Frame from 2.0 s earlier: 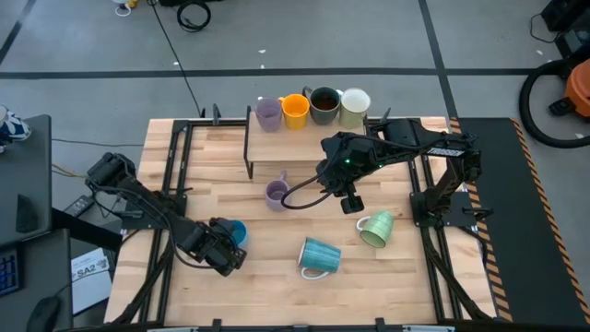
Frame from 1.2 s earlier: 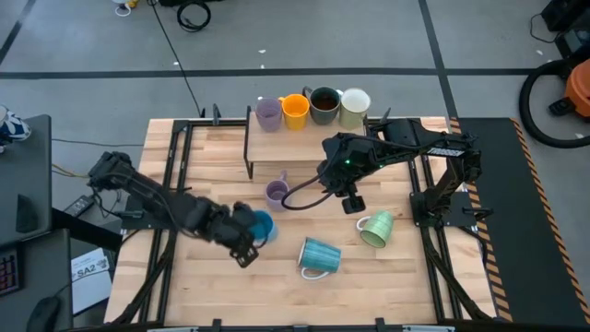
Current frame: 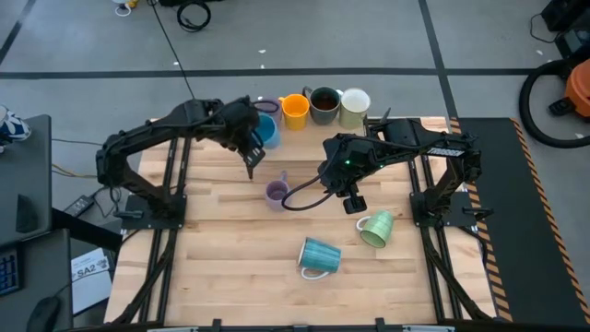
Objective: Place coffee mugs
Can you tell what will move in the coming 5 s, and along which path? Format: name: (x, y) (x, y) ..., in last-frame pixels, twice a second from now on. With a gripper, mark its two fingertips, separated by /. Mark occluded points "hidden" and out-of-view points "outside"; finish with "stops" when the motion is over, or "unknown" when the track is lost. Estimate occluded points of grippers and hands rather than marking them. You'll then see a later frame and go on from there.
robot's left gripper: (253, 146)/(255, 148) (259, 152)/(261, 154) (255, 150)/(258, 152) (254, 149)/(258, 153) (253, 148)/(260, 154) (252, 152)/(258, 159) (248, 181)/(252, 190) (235, 196)/(240, 204) (250, 199)/(256, 206) (258, 201)/(264, 208) (262, 202)/(268, 208)
robot's right gripper: (325, 193)/(322, 184) (325, 193)/(322, 184) (325, 193)/(322, 184) (325, 193)/(322, 184) (325, 193)/(322, 184) (326, 194)/(323, 185) (329, 213)/(326, 204) (317, 215)/(315, 206) (305, 206)/(306, 199) (296, 191)/(297, 184) (293, 186)/(295, 179)

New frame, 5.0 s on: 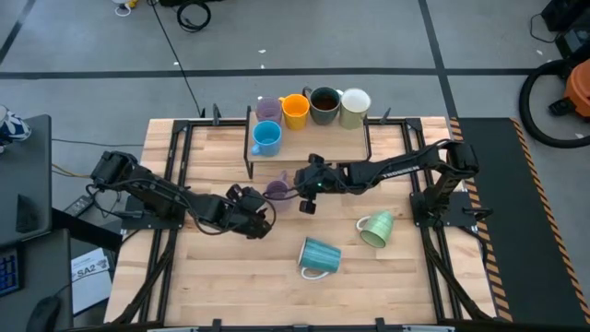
robot's right gripper: (293, 186)/(295, 179) (292, 182)/(294, 175) (294, 184)/(295, 177) (292, 180)/(294, 173) (290, 181)/(292, 174) (288, 182)/(290, 175) (286, 193)/(288, 185) (285, 204)/(286, 197) (289, 190)/(291, 183) (297, 189)/(299, 182) (294, 203)/(294, 196)

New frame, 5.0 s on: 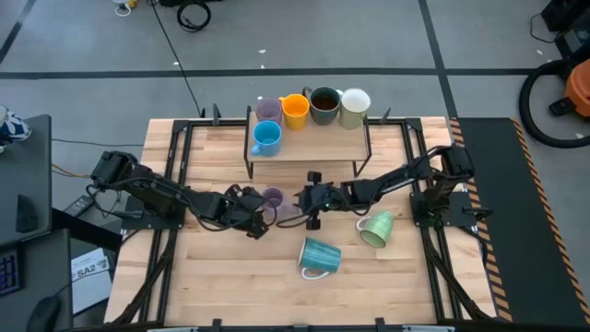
lavender ribbed mug: (274, 203) (277, 202) (278, 202) (278, 202) (278, 201) (279, 199) (279, 199) (279, 199) (279, 199) (282, 201) (288, 198)
robot's left gripper: (259, 203)/(264, 211) (258, 189)/(264, 196) (257, 193)/(263, 200) (261, 208)/(266, 216) (262, 197)/(267, 204) (259, 187)/(264, 194) (261, 203)/(266, 211) (259, 209)/(264, 216) (261, 213)/(266, 220) (266, 214)/(269, 219) (276, 218)/(279, 220)
robot's right gripper: (294, 203)/(294, 196) (285, 216)/(285, 209) (285, 210)/(286, 202) (292, 189)/(294, 181) (291, 195)/(292, 188) (291, 203)/(292, 195) (294, 198)/(295, 190) (300, 189)/(301, 180) (301, 189)/(301, 181) (301, 189)/(302, 181) (306, 183)/(307, 174)

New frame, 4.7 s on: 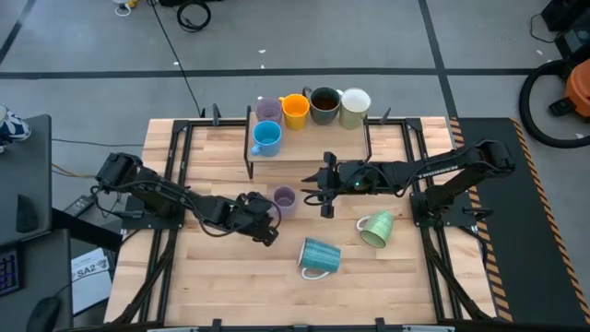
lavender ribbed mug: (283, 202) (291, 196) (298, 189) (306, 183) (309, 173) (306, 161) stops
robot's left gripper: (271, 216)/(273, 219) (283, 216)/(285, 219) (292, 199)/(295, 202) (293, 185)/(296, 187) (297, 176)/(299, 178) (295, 162)/(298, 164) (294, 156)/(297, 158) stops
robot's right gripper: (301, 189)/(302, 181) (312, 172)/(314, 164) (327, 160)/(330, 151) (333, 163)/(335, 154) (335, 165)/(337, 156) (335, 165)/(337, 156) (335, 168)/(336, 159) (330, 164)/(332, 156) (323, 158)/(323, 150) (320, 150)/(320, 142) (319, 150)/(320, 141)

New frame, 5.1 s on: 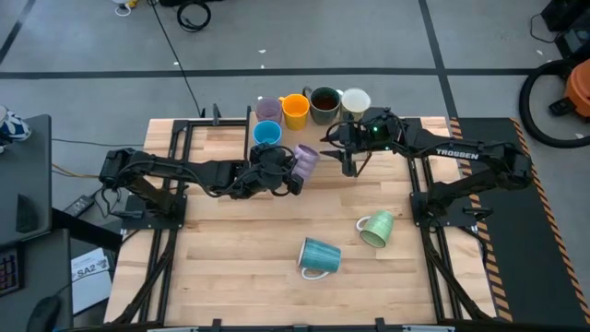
lavender ribbed mug: (303, 161) (303, 162) (301, 165) (299, 181) (299, 186) (299, 186) (299, 186) (299, 186) (301, 186) (302, 187) (305, 196)
robot's left gripper: (294, 156)/(296, 158) (294, 156)/(296, 158) (293, 157)/(296, 158) (295, 157)/(295, 157) (299, 168)/(300, 168) (281, 193)/(281, 193) (238, 203)/(238, 204) (227, 205)/(227, 205) (230, 208)/(230, 208) stops
robot's right gripper: (319, 152)/(320, 141) (319, 163)/(318, 148) (309, 172)/(306, 158) (305, 173)/(303, 165) (303, 170)/(303, 169) (299, 182)/(297, 172) (293, 192)/(292, 176) (297, 197)/(297, 182) (300, 198)/(299, 184) (303, 197)/(302, 190) (307, 209)/(306, 207)

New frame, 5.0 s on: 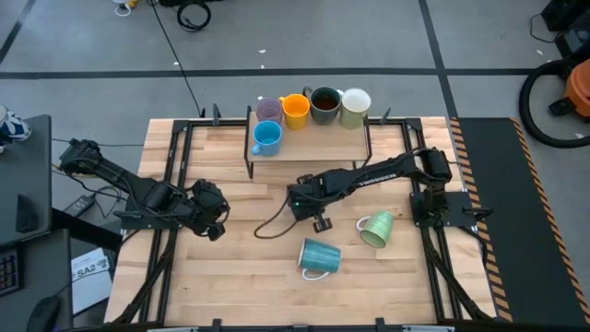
lavender ribbed mug: (305, 196) (304, 195) (295, 160) (300, 139) (296, 142) (294, 141) stops
robot's right gripper: (307, 209)/(306, 207) (313, 202)/(313, 200) (309, 168)/(308, 167) (310, 151)/(309, 149) (305, 154)/(304, 153) (303, 153)/(302, 151) (302, 153)/(300, 149) (302, 154)/(297, 145) (301, 148)/(296, 140) (296, 144)/(291, 135) (296, 151)/(292, 140)

